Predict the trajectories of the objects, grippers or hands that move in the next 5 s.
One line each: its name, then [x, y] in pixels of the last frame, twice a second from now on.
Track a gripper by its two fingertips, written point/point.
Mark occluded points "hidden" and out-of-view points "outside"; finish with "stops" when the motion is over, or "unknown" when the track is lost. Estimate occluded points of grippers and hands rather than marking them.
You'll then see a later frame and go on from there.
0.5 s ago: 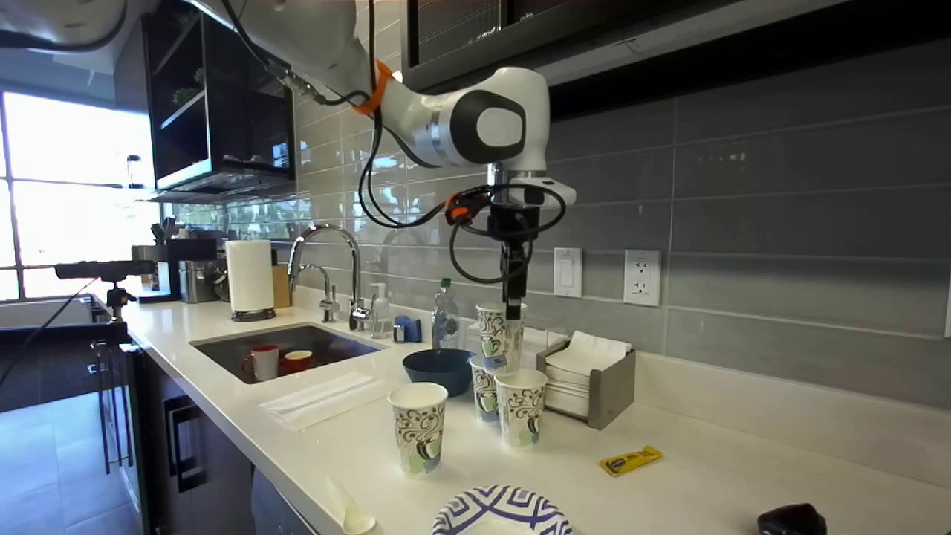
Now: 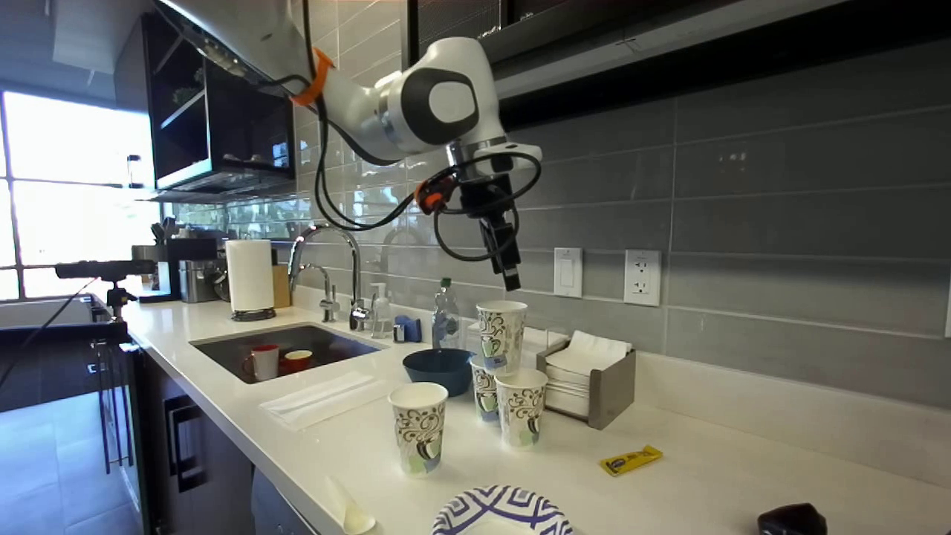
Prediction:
patterned paper cup: [419, 428] [419, 428] [419, 428] [419, 428] [419, 428] [419, 428] [419, 424] [423, 397] [426, 370] [429, 340] [431, 307]
gripper: [512, 289]/[501, 274] [467, 299]/[450, 283] [470, 300]/[454, 283] [455, 339]/[438, 322] [437, 384]/[417, 359] [427, 424]/[408, 392] [420, 436]/[411, 418] [426, 417]/[426, 416] [436, 360]/[435, 359] [433, 348]/[432, 347] [437, 326]/[437, 325]

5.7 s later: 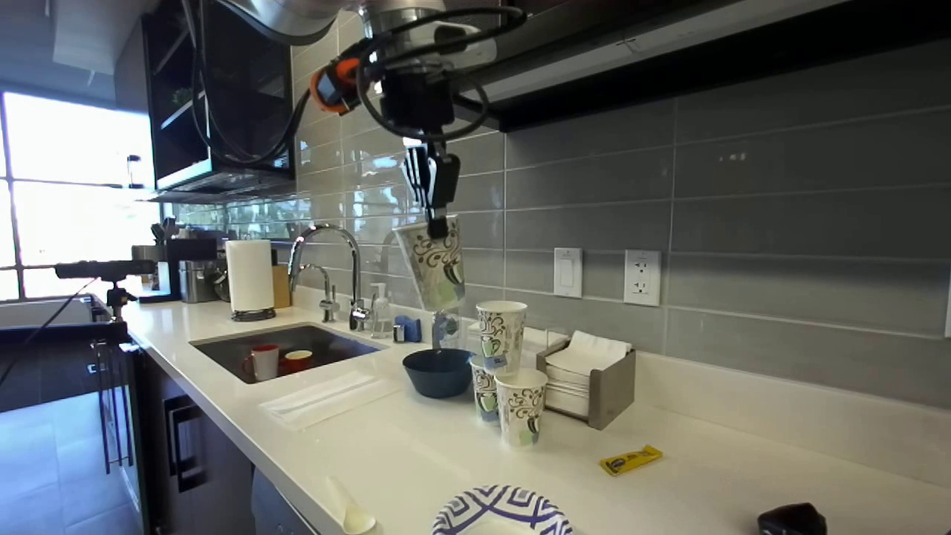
patterned paper cup: [434, 263] [454, 251] [474, 239] [486, 249] [485, 260] [486, 268] [490, 277] [491, 284] [497, 315] [501, 331] [501, 331]
gripper: [441, 237]/[440, 237] [460, 209]/[459, 209] [486, 214]/[485, 214] [498, 227]/[497, 227] [496, 237]/[495, 237] [500, 244]/[499, 244] [504, 253]/[503, 252] [504, 259]/[503, 259] [508, 262]/[497, 259] [514, 254]/[486, 247] [498, 217]/[465, 211]

